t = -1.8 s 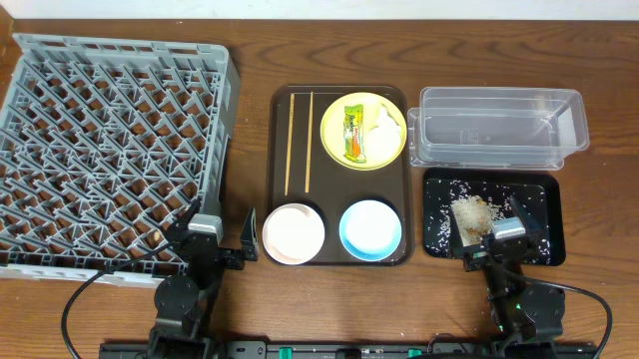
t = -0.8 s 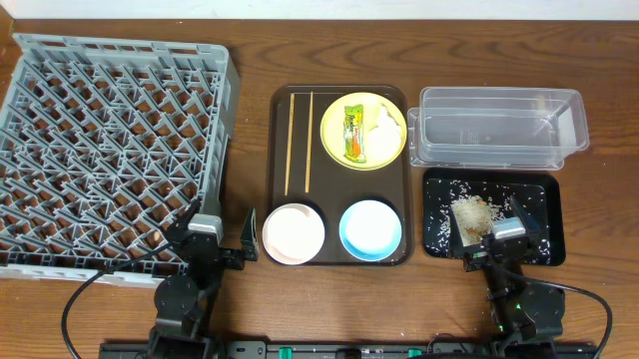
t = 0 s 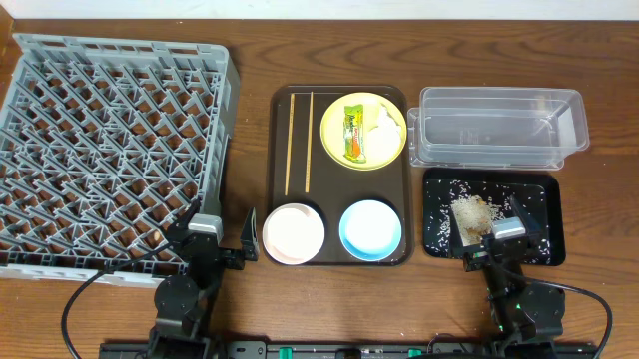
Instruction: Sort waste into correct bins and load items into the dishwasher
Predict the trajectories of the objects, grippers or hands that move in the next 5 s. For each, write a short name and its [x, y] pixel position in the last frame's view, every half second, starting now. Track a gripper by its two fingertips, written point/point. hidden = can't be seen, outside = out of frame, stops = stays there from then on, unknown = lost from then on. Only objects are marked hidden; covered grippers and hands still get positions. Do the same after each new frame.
green and orange snack wrapper: [354, 133] [354, 133] [354, 133] [354, 133] [354, 133] hidden [352, 131] [444, 68] hidden [463, 132] hidden
crumpled white napkin: [383, 133] [383, 133] [383, 133] [383, 133] hidden hidden hidden [383, 133] [383, 133] hidden [393, 98]
robot's left gripper: [200, 202]/[251, 210] [202, 191]/[256, 204] [186, 161]/[248, 176] [190, 146]/[251, 157] [191, 156]/[251, 166] stops
robot's right gripper: [452, 210]/[507, 198] [437, 215]/[490, 192] [436, 196]/[488, 159] [412, 135]/[453, 123] [347, 150]/[389, 135] [339, 137]/[361, 131] [357, 144]/[357, 144] [442, 95]/[442, 95] [416, 114]/[444, 113] [350, 126]/[388, 115] [378, 131]/[378, 131]

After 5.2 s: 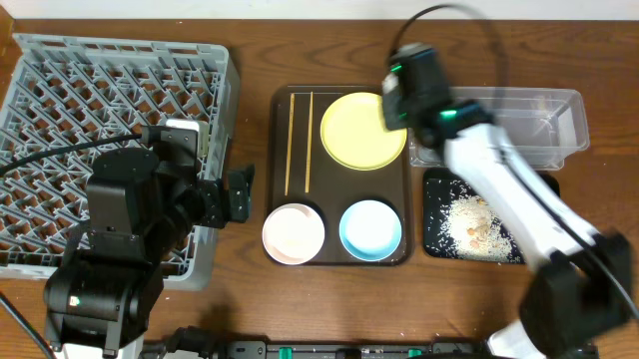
crumpled white napkin: [393, 98] hidden hidden [495, 141] stops
robot's left gripper: [191, 155]/[251, 165] [191, 156]/[252, 166] [191, 156]/[252, 166] [191, 156]/[252, 166] [191, 156]/[252, 166] [191, 156]/[252, 166] [191, 156]/[252, 166] [191, 156]/[252, 166] [199, 162]/[258, 172] [174, 166]/[238, 172] [164, 172]/[229, 176]
robot's right gripper: [397, 99]/[397, 99] [483, 113]/[506, 116] [428, 124]/[457, 123] [340, 218]/[360, 211] [338, 227]/[357, 222] [338, 230]/[352, 226] [348, 232]/[360, 229] [345, 218]/[361, 213] [317, 210]/[336, 200] [308, 226]/[322, 222] [306, 236]/[308, 235]

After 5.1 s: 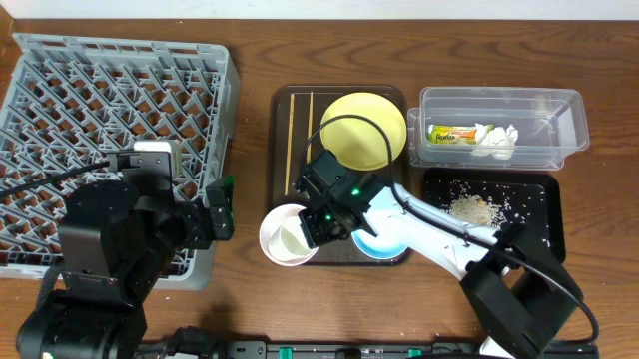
white cup: [293, 237] [338, 166] [344, 161] [325, 166] [311, 167] [297, 167] [242, 166] [158, 214] [118, 239] [111, 245] [109, 250]
robot's left gripper: [164, 173]/[229, 177] [191, 156]/[249, 156] [272, 140]/[283, 142] [303, 162]/[306, 173] [307, 165]/[309, 176] [306, 163]/[311, 173] [224, 163]/[256, 159] [132, 226]/[169, 208] [97, 252]/[121, 221] [87, 250]/[109, 219] [92, 240]/[127, 194]
robot's right gripper: [308, 236]/[308, 236] [354, 159]/[354, 159] [362, 142]/[362, 142] [320, 157]/[320, 157] [315, 150]/[315, 150] [313, 153]/[318, 130] [364, 144]/[381, 133] [335, 194]/[366, 179] stops

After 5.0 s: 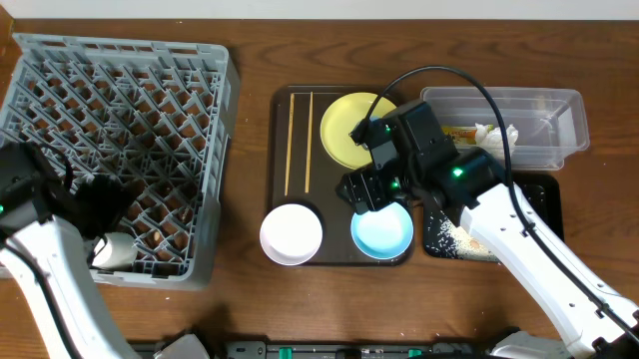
robot's left gripper: [90, 246]/[124, 199] [193, 196]/[246, 191] [217, 193]/[268, 198] [217, 193]/[268, 198] [217, 193]/[268, 198] [217, 193]/[268, 198] [217, 193]/[268, 198] [217, 193]/[268, 198] [221, 177]/[272, 181] [270, 140]/[307, 146] [286, 156]/[299, 157]
robot's right gripper: [338, 192]/[369, 177] [344, 168]/[378, 161] [342, 167]/[390, 160] [356, 184]/[405, 178] [448, 128]/[514, 110] [465, 188]/[523, 180] [461, 204]/[517, 197] stops

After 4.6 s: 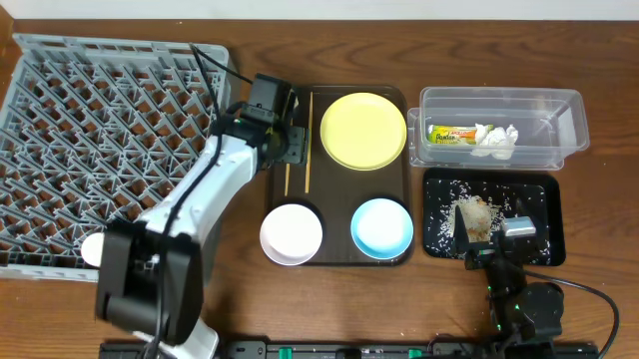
wooden chopstick: [289, 144] [292, 144] [265, 120] [202, 117] hidden hidden [205, 150] hidden [205, 150] stops
wooden chopstick: [309, 143] [309, 143] [309, 143] [309, 143] [309, 143] [309, 143] [309, 143] [278, 133] [208, 133] [187, 145] [203, 156]
robot's left gripper: [275, 139]/[305, 143] [289, 156]/[296, 157] [280, 155]/[282, 155] [186, 128]/[188, 128] [180, 148]/[208, 153] [283, 129]/[302, 135] [302, 158]/[316, 160] [286, 170]/[287, 170] [178, 137]/[180, 137] [182, 168]/[197, 168] [209, 157]/[246, 156]

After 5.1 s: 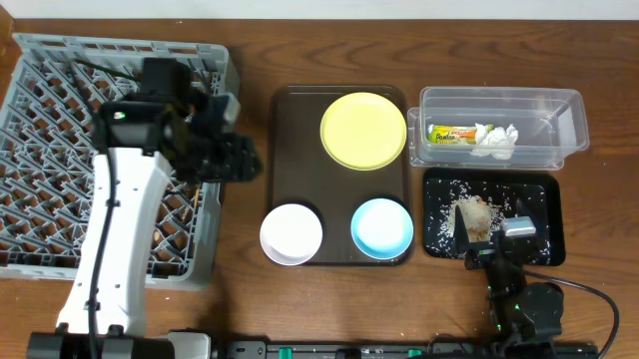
light blue bowl: [381, 228] [381, 228] [380, 227] [292, 179] [205, 129] [143, 90] [160, 99] [177, 110] [196, 129] stops
robot's left gripper: [227, 165]/[259, 165] [296, 193]/[322, 198] [342, 209]/[360, 215] [330, 202]/[331, 202] [148, 117]/[149, 117] [118, 82]/[119, 83] [135, 93]/[136, 93] [153, 89]/[175, 100] [237, 125]/[269, 138] [248, 205]/[279, 209] [257, 238]/[270, 237]

